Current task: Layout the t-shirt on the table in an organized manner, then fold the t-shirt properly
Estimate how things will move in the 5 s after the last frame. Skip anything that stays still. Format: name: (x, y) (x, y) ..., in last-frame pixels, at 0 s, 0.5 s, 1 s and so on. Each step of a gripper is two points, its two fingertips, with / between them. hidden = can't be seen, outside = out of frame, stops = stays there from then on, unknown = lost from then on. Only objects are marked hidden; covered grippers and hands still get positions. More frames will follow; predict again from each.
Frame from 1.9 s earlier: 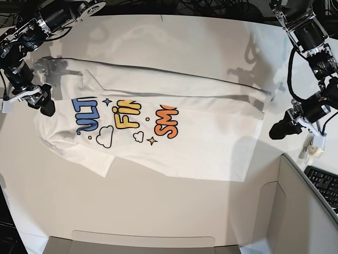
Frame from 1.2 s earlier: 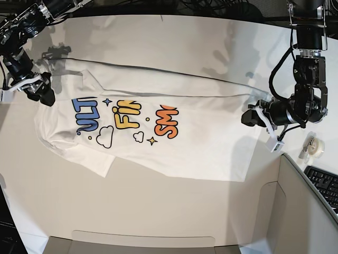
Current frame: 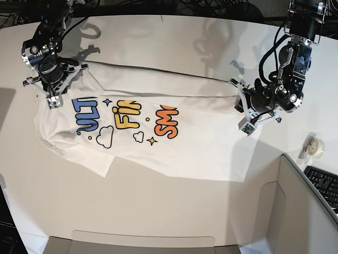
white printed t-shirt: (151, 121) (151, 122) (154, 111) (159, 92) (157, 81) (154, 80) (154, 80) (154, 80) (153, 80) (151, 82) (150, 83)
robot's left gripper: (238, 106)/(238, 105) (238, 105)/(237, 105) (240, 79)/(240, 78) (254, 56)/(253, 56) (253, 46)/(253, 46) (253, 68)/(253, 68) (256, 92)/(256, 92) (253, 84)/(253, 83) (252, 82)/(252, 82) (252, 82)/(252, 82) (248, 80)/(248, 80)
robot's right gripper: (65, 88)/(65, 88) (69, 83)/(69, 83) (67, 77)/(67, 77) (74, 57)/(74, 57) (71, 48)/(71, 48) (65, 57)/(65, 57) (63, 120)/(63, 120) (100, 137)/(100, 137) (108, 138)/(108, 138) (88, 151)/(88, 151) (80, 171)/(80, 171)

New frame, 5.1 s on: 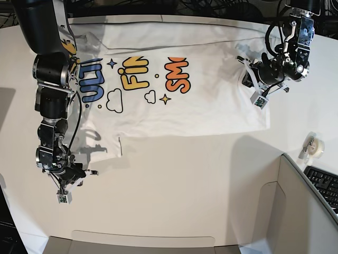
white printed t-shirt: (150, 83) (150, 83) (149, 85) (148, 87) (149, 88) (147, 91) stops
robot's left gripper: (246, 77)/(246, 77) (246, 77)/(246, 77) (245, 77)/(244, 76) (244, 76)/(244, 76) (253, 95)/(249, 93) (270, 119)/(265, 117) (268, 117)/(263, 116) (267, 109)/(262, 107) (266, 106)/(261, 104) (270, 109)/(264, 108) (276, 121)/(271, 124)
robot's right gripper: (82, 177)/(82, 177) (71, 158)/(71, 158) (83, 143)/(83, 143) (93, 154)/(93, 154) (91, 154)/(91, 154) (63, 148)/(63, 148) (49, 160)/(42, 153) (44, 130)/(35, 124) (65, 135)/(55, 131) (74, 132)/(73, 131) (75, 132)/(74, 132)

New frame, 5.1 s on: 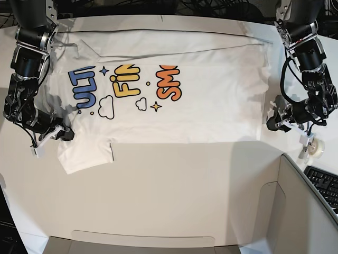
white printed t-shirt: (148, 91) (149, 91) (151, 92) (151, 90) (151, 87) (150, 77) (146, 66) (142, 62) (137, 62) (136, 62) (135, 62)
robot's left gripper: (274, 123)/(268, 126) (255, 128)/(250, 131) (248, 131)/(247, 131) (254, 139)/(254, 139) (263, 129)/(263, 129) (283, 103)/(282, 103) (279, 85)/(278, 85) (265, 75)/(264, 75) (268, 76)/(260, 72) (268, 76)/(260, 72) (268, 80)/(260, 76)
robot's right gripper: (75, 132)/(74, 131) (78, 132)/(77, 131) (85, 133)/(84, 132) (69, 128)/(67, 128) (63, 132)/(62, 132) (56, 108)/(55, 108) (51, 89)/(50, 90) (54, 79)/(53, 79) (57, 79)/(47, 82) (40, 88)/(26, 91) (47, 109)/(37, 104)

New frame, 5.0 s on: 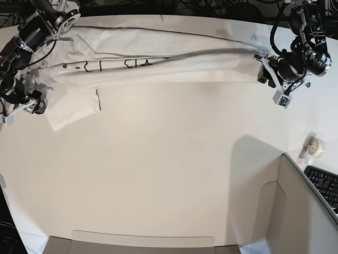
robot's left gripper: (268, 80)/(260, 76) (268, 80)/(260, 76) (268, 80)/(260, 76) (268, 80)/(260, 76) (265, 85)/(257, 81) (265, 85)/(257, 81) (265, 85)/(257, 81) (265, 87)/(257, 83) (265, 85)/(257, 81) (269, 96)/(261, 92) (287, 82)/(278, 84)
robot's right gripper: (44, 107)/(33, 103) (63, 127)/(54, 121) (70, 124)/(69, 124) (57, 109)/(56, 109) (89, 71)/(89, 71) (112, 46)/(112, 47) (108, 38)/(107, 38) (96, 29)/(96, 29) (93, 30)/(92, 30) (105, 37)/(95, 50) (144, 70)/(132, 83)

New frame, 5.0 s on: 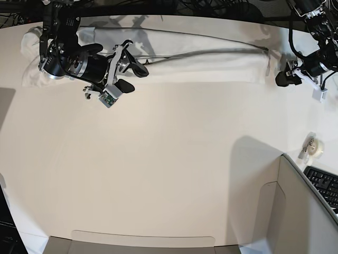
white printed t-shirt: (135, 57) (135, 57) (135, 57) (135, 57) (135, 57) (135, 57) (132, 57) (128, 58) (122, 58) (109, 57) (107, 57)
robot's left gripper: (286, 80)/(278, 82) (286, 78)/(281, 81) (287, 72)/(279, 77) (277, 71)/(269, 75) (270, 71)/(261, 74) (257, 68)/(248, 69) (250, 61)/(249, 61) (244, 67)/(242, 66) (206, 62)/(205, 60) (152, 58)/(151, 56) (144, 64)/(143, 62)
robot's right gripper: (144, 70)/(133, 83) (142, 65)/(131, 78) (143, 62)/(131, 75) (143, 60)/(131, 73) (135, 62)/(123, 73) (135, 62)/(123, 73) (135, 62)/(123, 73) (110, 83)/(96, 93) (32, 75)/(18, 76) (15, 58)/(1, 58) (17, 56)/(3, 57)

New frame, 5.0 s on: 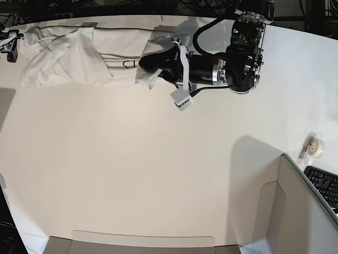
white printed t-shirt: (107, 57) (101, 56) (98, 56) (98, 56) (98, 56) (98, 56) (98, 56) (99, 56) (100, 55) (102, 55) (104, 53)
robot's left gripper: (144, 64)/(143, 62) (122, 47)/(121, 45) (110, 58)/(109, 56) (109, 61)/(109, 58) (102, 68)/(96, 48) (124, 76)/(119, 62) (127, 76)/(122, 63) (129, 76)/(124, 63) (130, 77)/(124, 65) (131, 77)/(125, 65) (168, 86)/(166, 84)
robot's right gripper: (17, 56)/(3, 57) (19, 52)/(7, 51) (20, 51)/(7, 50) (20, 51)/(7, 50) (20, 51)/(7, 50) (14, 59)/(2, 58) (34, 70)/(19, 71) (32, 65)/(20, 59) (49, 77)/(37, 72) (52, 71)/(49, 70) (40, 66)/(39, 66)

